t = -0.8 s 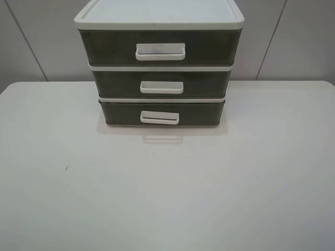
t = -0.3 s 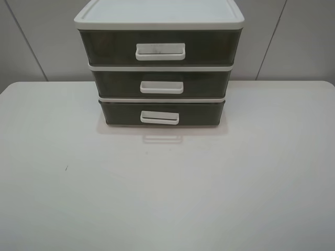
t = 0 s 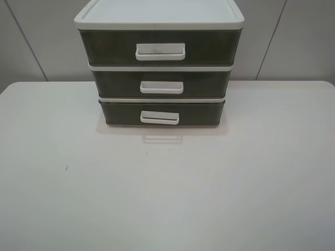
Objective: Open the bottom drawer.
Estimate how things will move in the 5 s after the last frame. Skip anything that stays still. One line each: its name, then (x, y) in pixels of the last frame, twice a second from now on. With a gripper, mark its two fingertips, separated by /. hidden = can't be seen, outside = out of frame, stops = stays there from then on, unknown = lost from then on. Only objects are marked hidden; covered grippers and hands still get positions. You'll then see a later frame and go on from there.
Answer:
black robot gripper: outside (322, 79)/(303, 62) (244, 106)/(240, 82) (170, 150)/(177, 117) (161, 163)/(166, 128) (155, 152)/(161, 121) (152, 145)/(158, 116) (156, 145)/(159, 116) (157, 135)/(159, 118) (159, 125)/(159, 120) (159, 134)/(159, 129)

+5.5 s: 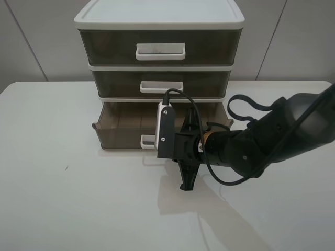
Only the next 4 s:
translucent brown drawer with white handle: (163, 121) (161, 124) (163, 130) stops
black robot gripper: (162, 149)/(163, 144) (159, 154)/(159, 149) (162, 161)/(162, 157) (162, 165)/(162, 159) (163, 174)/(168, 137) (224, 140)/(218, 111) (299, 109)/(271, 93) outside outside

